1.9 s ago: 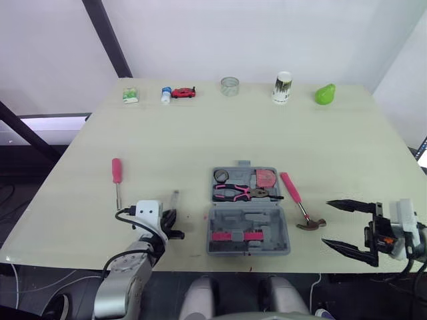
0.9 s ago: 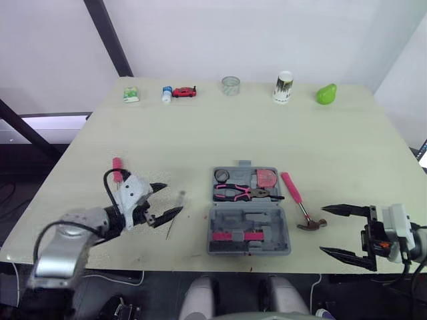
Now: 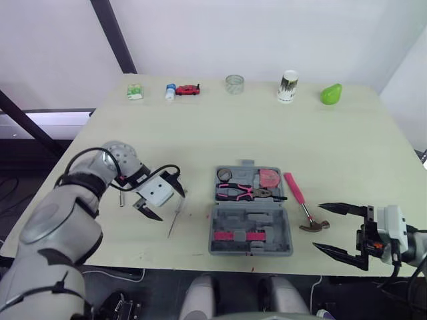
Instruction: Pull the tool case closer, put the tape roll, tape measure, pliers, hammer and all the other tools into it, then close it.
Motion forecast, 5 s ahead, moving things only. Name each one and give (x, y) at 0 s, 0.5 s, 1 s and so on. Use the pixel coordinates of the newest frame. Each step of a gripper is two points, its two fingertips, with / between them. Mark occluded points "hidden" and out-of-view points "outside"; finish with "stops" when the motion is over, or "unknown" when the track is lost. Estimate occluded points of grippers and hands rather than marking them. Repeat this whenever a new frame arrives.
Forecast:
clear tester screwdriver: (177, 213) (177, 213) (178, 214) (181, 214) (183, 215) (179, 191) (177, 170) (175, 173) (164, 191) (176, 205) (182, 209)
left gripper: (185, 197)/(163, 221) (185, 203)/(156, 215) (186, 206)/(159, 213) (186, 208)/(169, 213) (186, 210)/(178, 212) (182, 188)/(177, 191) (179, 169)/(178, 173) (174, 173)/(178, 176) (161, 191)/(167, 191) (174, 204)/(181, 204) (168, 204)/(187, 205)
right gripper: (318, 205)/(312, 243) (317, 202)/(311, 240) (315, 200)/(309, 238) (313, 200)/(308, 238) (311, 200)/(306, 238) (310, 200)/(304, 238) (308, 200)/(302, 237) stops

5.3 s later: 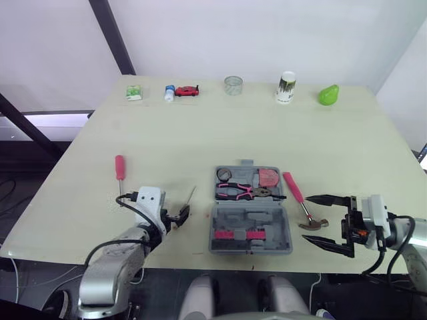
clear tester screwdriver: (185, 209) (185, 209) (183, 207) (189, 197) (204, 195) (226, 200) (233, 204) (240, 208) (243, 210) stops
left gripper: (161, 202)/(189, 205) (165, 203)/(195, 207) (181, 204)/(187, 205) (188, 194)/(193, 197) (206, 193)/(209, 197) (233, 199)/(234, 203) (238, 202)/(239, 207) (244, 206)/(244, 211) (247, 207)/(247, 212) (248, 206)/(248, 210) (248, 205)/(249, 208)
right gripper: (305, 198)/(302, 235) (306, 197)/(302, 233) (307, 197)/(303, 233) (305, 195)/(301, 232) (307, 196)/(303, 232) (312, 198)/(308, 233) (315, 198)/(309, 232) stops

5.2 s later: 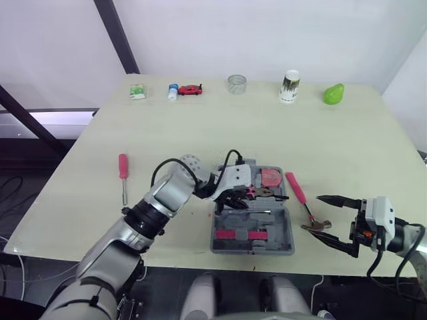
left gripper: (248, 204)/(249, 207) (247, 199)/(248, 202) (248, 201)/(249, 204) (249, 207)/(249, 210) (244, 203)/(244, 205) (236, 191)/(236, 194) (202, 182)/(203, 184) (122, 209)/(144, 214) (95, 225)/(123, 229) (100, 219)/(127, 224) (153, 169)/(172, 190)
right gripper: (316, 197)/(308, 231) (316, 196)/(308, 230) (316, 196)/(308, 230) (316, 196)/(308, 230) (320, 195)/(310, 227) (329, 195)/(315, 222) (350, 202)/(332, 224) (384, 219)/(362, 235) (394, 233)/(371, 245) (393, 231)/(369, 243) (366, 199)/(343, 213)

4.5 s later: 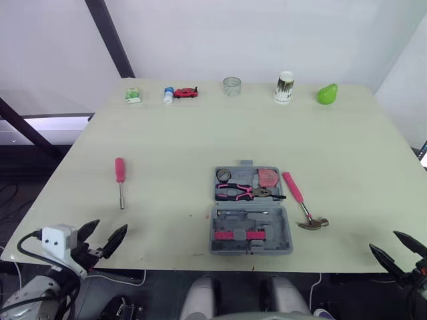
pink-handled hammer: (303, 203) (303, 203) (303, 203) (303, 203) (305, 203) (317, 203) (311, 206) (278, 214) (257, 222) (251, 225) (248, 224)
left gripper: (100, 219)/(127, 224) (153, 169)/(172, 190) (192, 169)/(201, 199) (215, 176)/(213, 216) (220, 179)/(216, 221) (220, 178)/(216, 220) (213, 181)/(208, 223) (195, 190)/(189, 230) (183, 195)/(176, 235) (178, 197)/(171, 237) (176, 196)/(168, 235)
right gripper: (393, 231)/(369, 243) (366, 199)/(343, 213) (334, 197)/(314, 209) (325, 206)/(302, 215) (314, 209)/(305, 213) (326, 209)/(318, 212) (321, 210)/(316, 214) (292, 213)/(290, 220) (273, 219)/(272, 226) (265, 221)/(264, 228) (261, 220)/(260, 227)

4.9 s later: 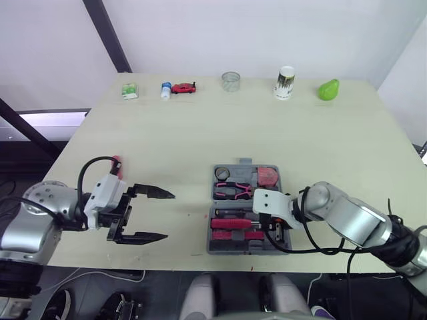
left gripper: (175, 197)/(168, 236) (176, 194)/(169, 233) (179, 193)/(173, 232) (174, 187)/(173, 223) (168, 181)/(173, 213) (144, 188)/(158, 210) (103, 212)/(127, 221) (82, 208)/(112, 209) (83, 191)/(111, 189) (96, 185)/(117, 183) (109, 178)/(122, 177)
right gripper: (261, 220)/(260, 227) (261, 219)/(260, 227) (238, 209)/(254, 225) (255, 202)/(265, 212) (273, 194)/(276, 199) (316, 197)/(310, 200) (373, 224)/(353, 229) (359, 220)/(340, 235) (316, 200)/(304, 227) (301, 189)/(291, 220) (285, 177)/(278, 213)

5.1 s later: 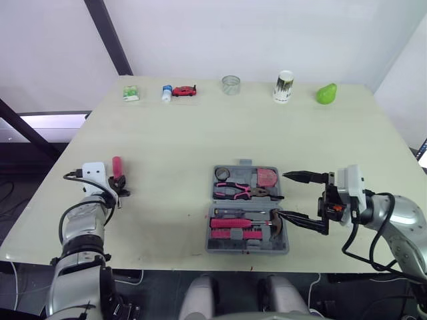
pink-handled screwdriver: (118, 179) (136, 193) (153, 206) (163, 216) (165, 218) stops
left gripper: (112, 177)/(123, 175) (130, 190)/(142, 190) (148, 204)/(158, 204) (156, 210)/(169, 210) (151, 202)/(178, 204) (165, 183)/(182, 202) (181, 195)/(174, 224) (177, 201)/(154, 224) (174, 208)/(139, 220) (179, 211)/(141, 219) (181, 211)/(146, 218)
right gripper: (282, 175)/(276, 211) (283, 183)/(275, 219) (286, 190)/(280, 227) (286, 194)/(281, 232) (286, 192)/(281, 230) (284, 192)/(277, 229) (282, 190)/(273, 227) (279, 188)/(272, 226) stops

